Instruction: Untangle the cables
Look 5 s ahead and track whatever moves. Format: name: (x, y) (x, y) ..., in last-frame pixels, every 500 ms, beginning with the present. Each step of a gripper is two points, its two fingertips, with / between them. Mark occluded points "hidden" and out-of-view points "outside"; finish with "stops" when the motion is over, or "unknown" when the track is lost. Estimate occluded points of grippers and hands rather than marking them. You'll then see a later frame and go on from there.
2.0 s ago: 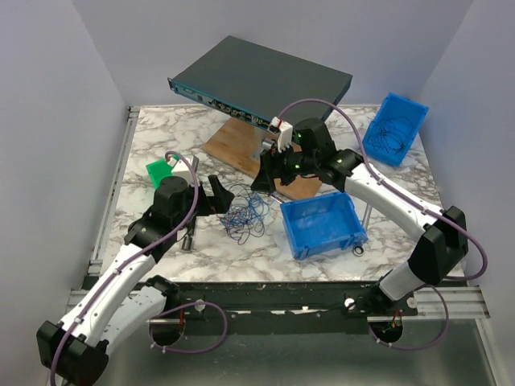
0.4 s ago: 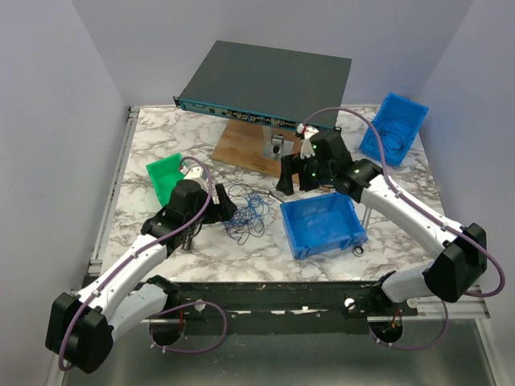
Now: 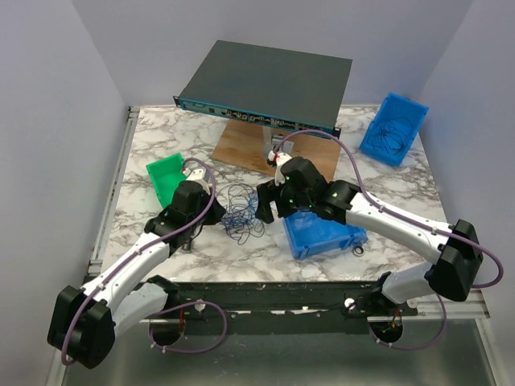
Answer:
thin purple cable: (241, 217) (240, 217) (239, 218) (238, 221) (237, 227) (236, 234) (236, 238) stops
thin blue cable: (244, 216) (242, 216) (241, 216) (242, 219) (242, 230) (243, 241) (243, 249) stops
thin blue cable: (243, 218) (241, 218) (241, 219) (241, 223) (242, 234) (242, 244) (243, 252) stops
thin black cable: (241, 211) (240, 211) (239, 213) (238, 216) (235, 220) (231, 223) (229, 226) stops
robot's left gripper: (224, 209)/(224, 209) (224, 201)/(224, 201) (229, 206)/(229, 206) (236, 215)/(236, 215) (224, 201)/(224, 201) (205, 189)/(205, 189) (208, 189)/(208, 189) (212, 188)/(212, 188) (206, 186)/(206, 186) (210, 186)/(210, 186) (215, 185)/(215, 185)
robot's right gripper: (256, 215)/(276, 205) (245, 222)/(262, 211) (235, 226)/(253, 210) (228, 228)/(244, 209) (238, 223)/(258, 212) (249, 213)/(272, 202) (222, 227)/(237, 204) (211, 234)/(221, 212) (229, 225)/(244, 202) (228, 236)/(244, 210) (210, 231)/(226, 211)

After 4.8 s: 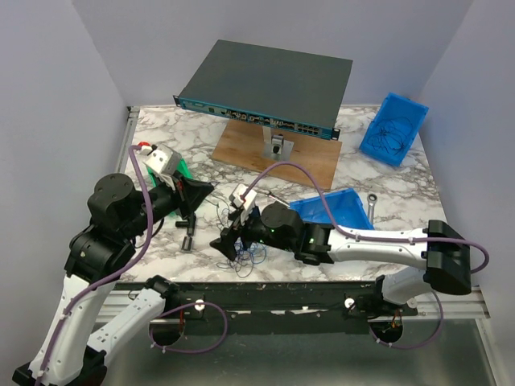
thin purple cable: (237, 239) (237, 237) (235, 216) (232, 175) (233, 148) (245, 117) (282, 107) (300, 169) (316, 201) (322, 217) (326, 223)
thin blue cable: (243, 250) (243, 250) (244, 240) (246, 222) stops
thin blue cable: (243, 252) (243, 252) (244, 242) (246, 225) (251, 221) stops
thin black cable: (231, 227) (233, 230) (237, 228) (244, 220) (245, 217) stops
robot's left gripper: (214, 185)/(214, 185) (217, 184)/(217, 184) (208, 185)/(231, 196) (212, 201)/(234, 206) (228, 196)/(247, 199) (249, 212)/(250, 212) (248, 207)/(248, 207) (243, 204)/(243, 204) (240, 204)/(240, 204) stops
robot's right gripper: (211, 241)/(228, 216) (213, 224)/(223, 212) (228, 195)/(228, 194) (234, 155)/(234, 155) (234, 148)/(234, 148) (239, 110)/(239, 110) (299, 99)/(299, 99) (314, 169)/(315, 169) (330, 190)/(330, 190) (328, 212)/(328, 212) (325, 216)/(327, 216)

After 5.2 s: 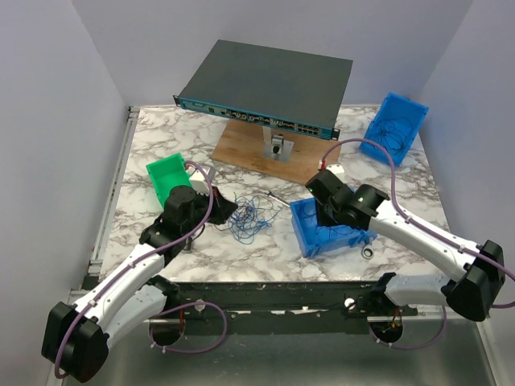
thin blue cable: (249, 220) (248, 220) (241, 222) (226, 204) (210, 186) (213, 183) (228, 191) (192, 172) (175, 180) (174, 185) (174, 188)
thin blue cable: (250, 221) (249, 221) (241, 231) (248, 227) (256, 223) stops
robot's left gripper: (237, 205)/(237, 205) (240, 202)/(240, 202) (244, 187)/(244, 187) (237, 164)/(237, 164) (192, 147)/(192, 147) (211, 161)/(211, 161) (225, 166)/(225, 166) (182, 151)/(182, 151) (163, 147)/(163, 147) (167, 143)/(167, 143) (158, 138)/(158, 138)
robot's right gripper: (319, 219)/(333, 217) (292, 207)/(317, 200) (244, 217)/(262, 204) (238, 218)/(249, 210) (247, 212)/(269, 205) (244, 210)/(263, 193) (251, 204)/(271, 184) (265, 201)/(287, 183) (279, 193)/(304, 183) (271, 195)/(296, 186) (269, 197)/(293, 188)

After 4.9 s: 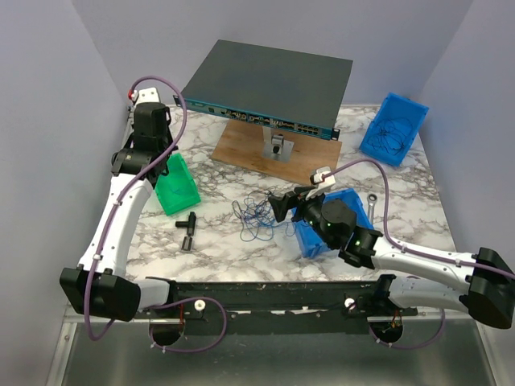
robot's left gripper: (160, 140)/(160, 140) (158, 145)/(158, 145) (173, 173)/(173, 173) (178, 168)/(178, 168) (183, 161)/(183, 161) (172, 169)/(174, 167) (162, 167)/(178, 156) (192, 171)/(215, 165) (222, 211)/(243, 216) (235, 212)/(252, 218) (254, 205)/(265, 210)
robot's right gripper: (270, 196)/(294, 188) (269, 197)/(293, 188) (269, 197)/(293, 189) (267, 210)/(292, 202) (268, 210)/(293, 203) (268, 211)/(293, 203) (269, 212)/(293, 205) (269, 214)/(294, 206) (271, 218)/(294, 210) stops

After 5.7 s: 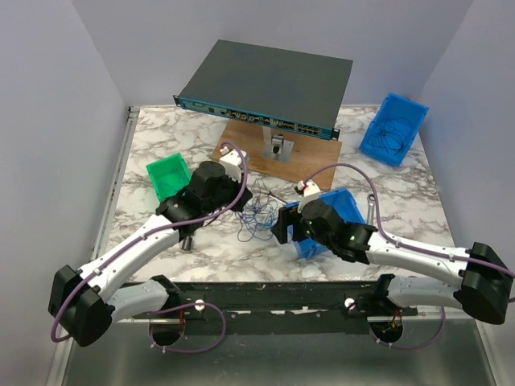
blue plastic bin: (327, 222) (318, 224) (316, 224) (331, 207) (334, 202) stops
thin blue cable: (257, 220) (249, 230) (249, 231) (237, 227) (233, 226) (232, 224) (229, 218) (233, 225) (238, 238) (240, 226) (244, 201)
thin black cable: (255, 205) (245, 210) (242, 208) (233, 206) (231, 205) (230, 202) (229, 196) (231, 204) (237, 217) (245, 202) (254, 182)
robot's left gripper: (252, 194)/(252, 194) (248, 191)/(248, 191) (239, 188)/(239, 188) (231, 185)/(231, 185) (233, 190)/(233, 190) (230, 179)/(230, 179) (225, 169)/(225, 169) (237, 180)/(237, 180) (245, 183)/(245, 183) (195, 185)/(223, 191) (202, 206)/(226, 207)
robot's right gripper: (271, 229)/(292, 221) (262, 228)/(284, 218) (278, 222)/(301, 216) (297, 200)/(302, 200) (278, 189)/(301, 185) (243, 226)/(260, 213) (240, 235)/(255, 220) (228, 217)/(242, 195) (224, 209)/(225, 209) (236, 191)/(236, 190) (248, 165)/(249, 165)

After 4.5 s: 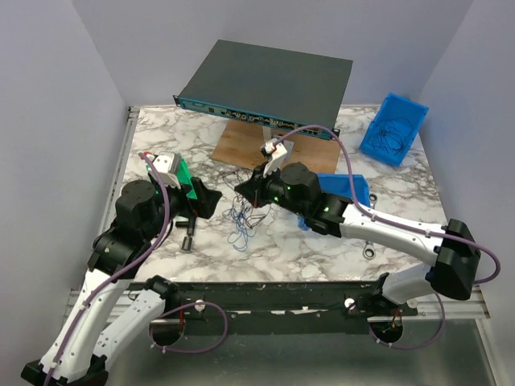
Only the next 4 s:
thin blue cable: (241, 225) (245, 199) (249, 201) (251, 202) (254, 199) (237, 193) (217, 201) (217, 219) (220, 220)
thin black cable: (245, 201) (254, 180) (259, 180) (262, 180) (278, 183) (301, 185) (277, 202) (257, 223) (259, 237)
robot's left gripper: (194, 186)/(221, 192) (204, 206)/(227, 208) (221, 196)/(235, 199) (235, 185)/(247, 190) (230, 176)/(230, 176) (169, 166)/(169, 166) (130, 166)/(130, 166) (158, 166)/(158, 166) (177, 156)/(177, 156)
robot's right gripper: (237, 187)/(237, 187) (249, 164)/(249, 164) (255, 162)/(255, 162) (255, 162)/(256, 162) (283, 161)/(284, 161) (322, 170)/(322, 170) (293, 177)/(293, 177) (262, 208)/(262, 207) (252, 219)/(272, 206)

